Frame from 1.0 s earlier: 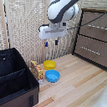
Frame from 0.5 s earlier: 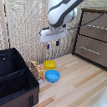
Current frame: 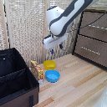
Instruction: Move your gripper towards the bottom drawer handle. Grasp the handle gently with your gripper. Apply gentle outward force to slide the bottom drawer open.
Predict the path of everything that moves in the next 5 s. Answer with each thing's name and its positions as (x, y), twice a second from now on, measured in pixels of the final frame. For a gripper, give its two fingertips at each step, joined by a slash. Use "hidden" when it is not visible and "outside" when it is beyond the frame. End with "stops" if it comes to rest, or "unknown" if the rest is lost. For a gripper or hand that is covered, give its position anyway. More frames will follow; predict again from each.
brown fabric drawer with rope handle: (92, 50) (92, 50) (92, 50) (92, 50) (92, 50) (92, 50) (92, 50) (93, 51) (92, 51) (91, 52) (89, 53)
gripper: (61, 48)/(53, 52) (64, 50)/(57, 55) (66, 50)/(61, 57) (69, 49)/(65, 57) (75, 49)/(72, 56) (81, 48)/(78, 55) (86, 47)/(83, 55) (92, 47)/(89, 54) (91, 49)/(89, 54) (88, 50)/(88, 51) (80, 53)/(80, 54)

